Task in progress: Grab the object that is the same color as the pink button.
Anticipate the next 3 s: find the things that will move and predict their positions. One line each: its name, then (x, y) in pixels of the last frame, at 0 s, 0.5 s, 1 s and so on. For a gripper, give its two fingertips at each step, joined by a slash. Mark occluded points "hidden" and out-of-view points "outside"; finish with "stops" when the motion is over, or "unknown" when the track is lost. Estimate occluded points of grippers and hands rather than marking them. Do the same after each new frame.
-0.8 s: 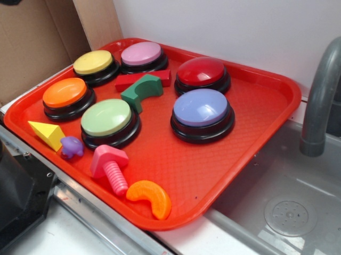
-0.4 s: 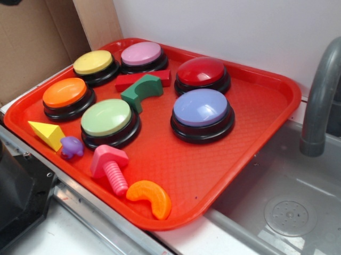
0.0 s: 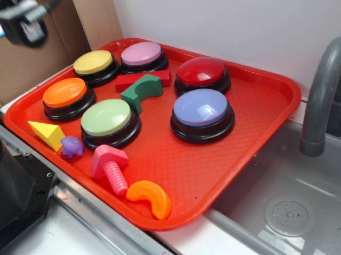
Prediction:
pink toy bolt: (110, 167) (107, 166) (105, 166) (102, 166) (96, 157) (89, 147) (85, 140)
robot's right gripper: (7, 38)/(36, 46) (50, 110)/(85, 121) (77, 145)/(114, 159) (88, 161)/(126, 174) (100, 166)/(124, 174) (97, 158)/(116, 164) (90, 111)/(107, 115)

